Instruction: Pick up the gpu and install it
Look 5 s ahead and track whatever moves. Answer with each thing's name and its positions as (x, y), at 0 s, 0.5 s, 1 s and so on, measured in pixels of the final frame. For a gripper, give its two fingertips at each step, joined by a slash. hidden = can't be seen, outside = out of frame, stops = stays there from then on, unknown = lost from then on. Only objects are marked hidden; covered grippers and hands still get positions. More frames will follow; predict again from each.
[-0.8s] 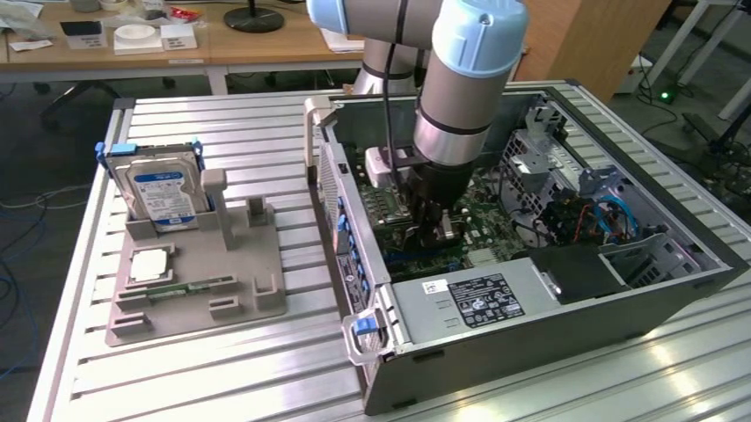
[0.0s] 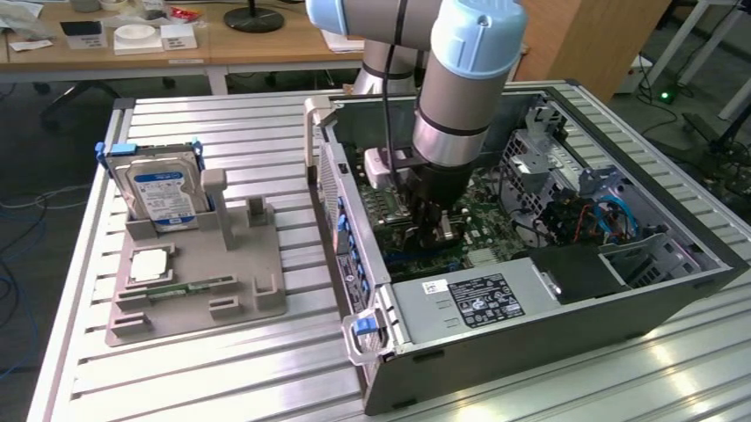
gripper: (415, 242)/(419, 252) (414, 243)/(418, 253) (414, 244)/(418, 253) (414, 244)/(418, 254) (414, 244)/(418, 254) (414, 244)/(418, 254) (413, 242)/(418, 253) (415, 236)/(421, 250) (418, 227)/(424, 241) (421, 218)/(427, 232) (422, 216)/(428, 229)

